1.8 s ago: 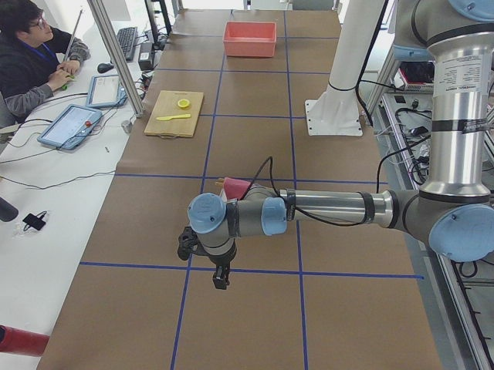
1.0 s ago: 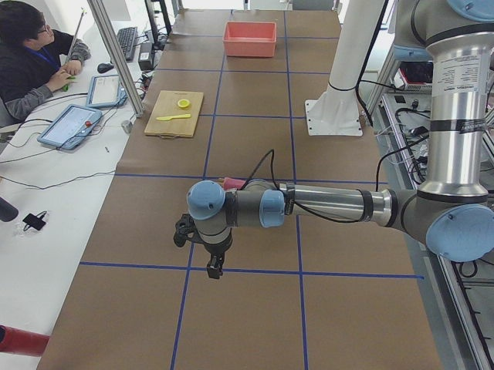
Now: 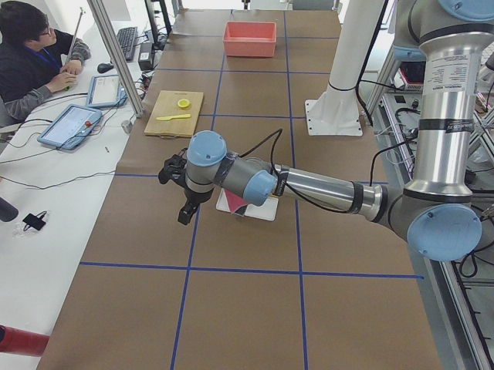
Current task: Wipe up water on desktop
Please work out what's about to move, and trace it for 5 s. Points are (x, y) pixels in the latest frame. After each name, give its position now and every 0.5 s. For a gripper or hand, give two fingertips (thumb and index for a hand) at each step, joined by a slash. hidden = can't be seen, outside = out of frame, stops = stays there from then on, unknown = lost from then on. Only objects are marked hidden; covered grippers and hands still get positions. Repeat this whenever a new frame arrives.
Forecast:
pink cloth: (235, 197) (235, 197) (235, 197) (236, 196) (236, 195) (224, 167) (211, 131) (221, 101) (229, 81) (236, 77) (243, 70)
robot's left gripper: (187, 221)/(202, 199) (215, 206)/(224, 185) (225, 200)/(234, 182) (229, 192)/(232, 186) (231, 185)/(231, 184) (225, 163)/(225, 163) (213, 122)/(213, 121) (220, 85)/(219, 84) (235, 67)/(235, 66) (244, 61)/(244, 61) (243, 72)/(240, 63)
robot's right gripper: (245, 12)/(243, 5) (244, 19)/(243, 13) (244, 19)/(243, 13) (243, 19)/(242, 13) (243, 19)/(242, 13) (242, 21)/(239, 15) (236, 39)/(230, 35) (243, 70)/(235, 63) (248, 83)/(240, 75) (246, 84)/(241, 78) (242, 78)/(241, 77)

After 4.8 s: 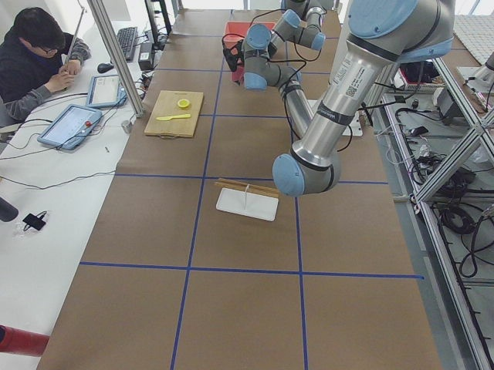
pink cloth: (240, 74) (248, 64) (249, 59) (247, 58) (245, 64) (242, 81) (242, 88) (246, 72) (246, 75) (244, 63) (243, 45)
hand on the left: (68, 74)/(73, 79) (67, 74)/(72, 79) (66, 74)/(71, 79) (66, 74)/(71, 79) (66, 74)/(70, 79) (66, 75)/(71, 79) (66, 75)/(72, 79) (68, 75)/(73, 77) (66, 71)/(70, 76) (55, 60)/(56, 62) (41, 47)/(39, 45)
robot's left gripper: (244, 66)/(243, 62) (234, 90)/(230, 70) (209, 130)/(211, 108) (193, 201)/(203, 179) (193, 260)/(208, 235) (201, 272)/(215, 246) stops
robot's right gripper: (243, 80)/(242, 79) (241, 74)/(240, 73) (235, 69)/(235, 68) (242, 63)/(242, 63) (249, 67)/(249, 67) (248, 90)/(248, 89) (246, 101)/(246, 100) (251, 80)/(251, 79) (251, 80)/(251, 79) (246, 98)/(246, 97) (245, 67)/(245, 67)

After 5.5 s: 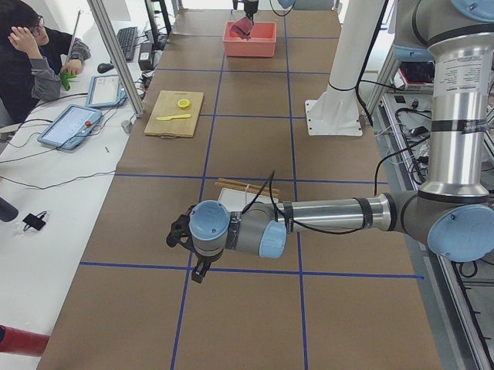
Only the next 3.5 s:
pink cloth: (242, 28) (245, 36) (247, 42) stops
hand on the left: (27, 34)/(21, 28) (32, 33)/(26, 26) (36, 32)/(30, 25) (37, 32)/(31, 25) (38, 32)/(32, 25) (38, 32)/(34, 25) (38, 31)/(41, 27) (37, 31)/(46, 29)
robot's left gripper: (202, 274)/(215, 248) (201, 274)/(215, 247) (203, 279)/(216, 252) (210, 295)/(222, 268) (218, 298)/(228, 269) stops
robot's right gripper: (247, 37)/(247, 36) (256, 20)/(255, 18) (261, 10)/(260, 4) (265, 5)/outside stops

